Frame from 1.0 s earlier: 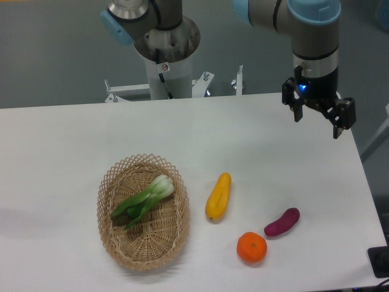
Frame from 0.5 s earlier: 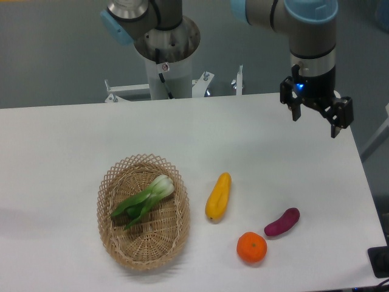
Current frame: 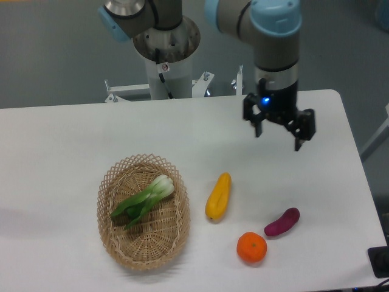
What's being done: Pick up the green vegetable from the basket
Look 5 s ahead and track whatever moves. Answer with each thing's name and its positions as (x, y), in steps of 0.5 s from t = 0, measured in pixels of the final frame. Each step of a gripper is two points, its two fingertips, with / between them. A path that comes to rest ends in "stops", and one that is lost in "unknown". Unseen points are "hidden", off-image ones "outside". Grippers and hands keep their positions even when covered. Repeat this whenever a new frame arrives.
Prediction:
green bok choy: (144, 200) (144, 200) (144, 200) (144, 200) (145, 201) (145, 202) (160, 204) (207, 196) (261, 174) (304, 153) (312, 148)
gripper: (294, 149)/(258, 137) (231, 177)/(195, 167) (187, 193)/(157, 178) (167, 199)/(141, 182) (160, 204)/(135, 186) (152, 205)/(143, 198) (161, 207)/(153, 201) (214, 195)/(204, 189) (280, 170)/(269, 164) (317, 151)/(307, 145) (320, 148)/(310, 142)

